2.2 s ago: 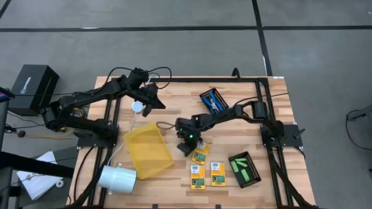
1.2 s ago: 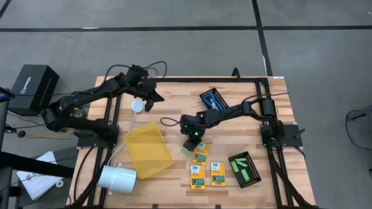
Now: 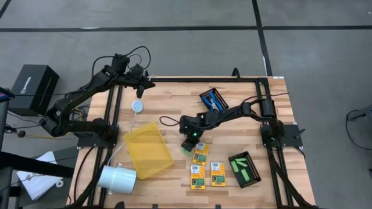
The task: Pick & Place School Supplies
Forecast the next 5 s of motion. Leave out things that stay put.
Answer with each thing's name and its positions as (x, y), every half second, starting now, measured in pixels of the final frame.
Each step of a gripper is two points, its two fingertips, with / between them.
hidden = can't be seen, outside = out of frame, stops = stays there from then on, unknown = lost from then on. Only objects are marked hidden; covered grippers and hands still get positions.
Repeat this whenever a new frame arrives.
robot's left gripper: (155, 85)/(155, 85) (155, 86)/(155, 86) (155, 86)/(155, 86) (155, 87)/(155, 87) (158, 92)/(158, 92) (158, 92)/(158, 92) (158, 92)/(158, 92) (157, 96)/(157, 96) stops
robot's right gripper: (186, 150)/(186, 150) (185, 151)/(185, 151) (186, 147)/(186, 147) (188, 142)/(188, 142) (185, 135)/(185, 135) (187, 145)/(187, 145) (188, 147)/(188, 147) stops

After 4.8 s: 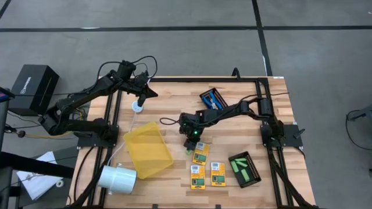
robot's left gripper: (158, 95)/(158, 95) (158, 95)/(158, 95) (158, 95)/(158, 95) (158, 95)/(158, 95) (158, 96)/(158, 96) (156, 92)/(156, 92) (155, 89)/(155, 89) stops
robot's right gripper: (188, 150)/(188, 150) (187, 149)/(187, 149) (189, 150)/(189, 150) (188, 147)/(188, 147) (187, 144)/(187, 144) (179, 130)/(179, 130) (186, 130)/(186, 128) (193, 139)/(191, 132) (193, 143)/(188, 137) (193, 148)/(189, 143) (191, 150)/(187, 145)

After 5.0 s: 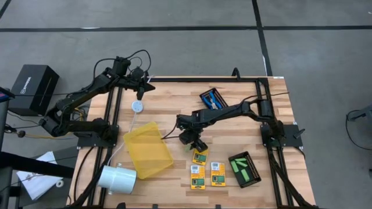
green eraser: (189, 148) (188, 147) (187, 145) (193, 140) (204, 145) hidden hidden hidden (248, 158) stops
black basket with green erasers: (244, 170) (244, 170) (244, 170) (244, 170) (244, 170) (247, 168) (252, 166) stops
robot's right gripper: (191, 150)/(187, 145) (190, 151)/(187, 147) (187, 147)/(187, 146) (188, 139)/(188, 138) (204, 147)/(203, 147) (224, 169)/(224, 169) (237, 175)/(238, 174) (241, 162)/(241, 161) (251, 158)/(252, 158) (249, 167)/(250, 166) (246, 170)/(253, 166)

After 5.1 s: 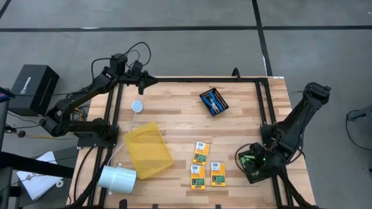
robot's left gripper: (158, 80)/(158, 82) (159, 75)/(159, 77) (154, 73)/(153, 74) (142, 84)/(140, 86) (129, 102)/(126, 104) (164, 132)/(163, 134) (174, 152)/(173, 154) (178, 154)/(177, 155) (187, 152)/(186, 154) (190, 159)/(188, 161) (192, 159)/(188, 163)
robot's right gripper: (246, 170)/(253, 167) (239, 157)/(245, 156) (225, 112)/(225, 109) (213, 100)/(212, 94) (197, 96)/(195, 88) (190, 97)/(187, 86) (195, 94)/(192, 82) (197, 93)/(193, 81) (195, 89)/(191, 78) stops

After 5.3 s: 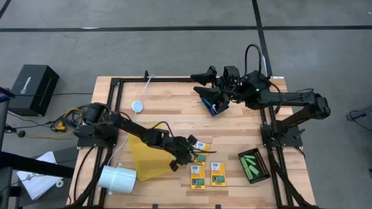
yellow carded pack: (201, 153) (201, 153) (201, 153) (201, 153) (201, 153) (201, 153) (201, 153) (201, 153) (201, 153) (200, 153) (194, 145)
yellow carded pack: (218, 174) (218, 174) (218, 174) (218, 174) (218, 174) (218, 174) (218, 174) (218, 174) (218, 174) (214, 169) (203, 155)
robot's left gripper: (197, 157)/(194, 162) (205, 152)/(202, 156) (204, 159)/(201, 162) (201, 161)/(198, 164) (202, 130)/(201, 135) (190, 111)/(190, 116) (188, 117)/(187, 121) (188, 117)/(187, 121) (188, 121)/(187, 125) stops
robot's right gripper: (195, 87)/(192, 77) (202, 84)/(198, 73) (202, 87)/(198, 76) (202, 89)/(197, 77) (215, 130)/(215, 124) (225, 175)/(227, 168) (220, 199)/(224, 191) (213, 197)/(217, 190) (229, 185)/(235, 178) (227, 177)/(229, 174) (202, 158)/(204, 157)

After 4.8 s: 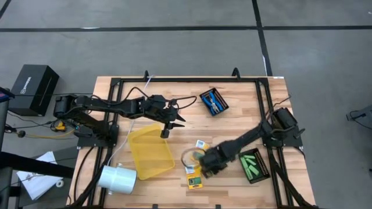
yellow carded pack: (199, 152) (186, 134) (182, 129) stops
yellow carded pack: (208, 162) (195, 144) (192, 139) stops
robot's left gripper: (185, 122)/(185, 126) (185, 121)/(184, 125) (175, 122)/(173, 127) (175, 127)/(173, 132) (178, 134)/(175, 139) (176, 137)/(173, 141) (183, 132)/(180, 136) (190, 140)/(187, 145) (194, 140)/(193, 145) (192, 147)/(191, 152) (187, 145)/(185, 150)
robot's right gripper: (213, 168)/(215, 167) (197, 148)/(199, 147) (196, 140)/(198, 139) (213, 98)/(215, 97) (227, 87)/(229, 86) (227, 87)/(229, 86) (227, 84)/(229, 83) (234, 74)/(236, 73) (235, 73)/(237, 72) (234, 75)/(235, 74) (233, 76)/(234, 75)

